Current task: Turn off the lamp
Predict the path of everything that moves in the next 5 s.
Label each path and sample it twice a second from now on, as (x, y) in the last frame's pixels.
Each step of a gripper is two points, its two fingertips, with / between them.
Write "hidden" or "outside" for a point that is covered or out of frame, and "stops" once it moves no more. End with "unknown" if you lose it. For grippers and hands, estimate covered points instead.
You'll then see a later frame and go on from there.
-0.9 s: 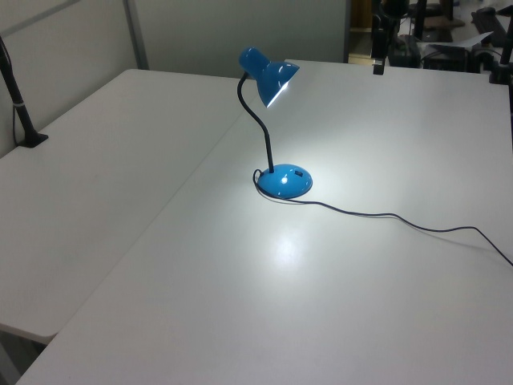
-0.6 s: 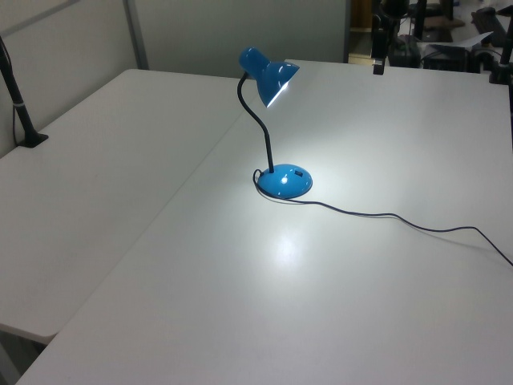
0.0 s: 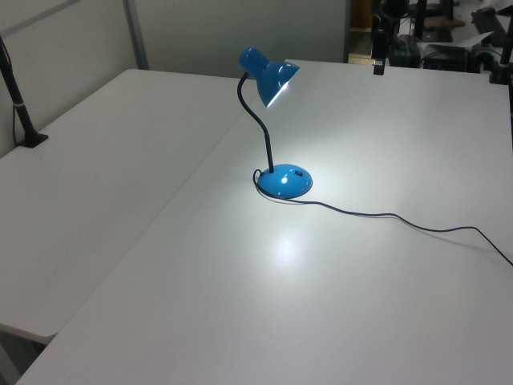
gripper: (387, 57)/(378, 74) (384, 67)/(381, 73) (380, 71)/(380, 72) (339, 107)/(339, 107) (309, 152)/(309, 152) (305, 165)/(305, 165) (302, 170)/(302, 171) (303, 174)/(303, 174) (306, 177)/(306, 177) (333, 156)/(333, 157) (374, 101)/(374, 101)

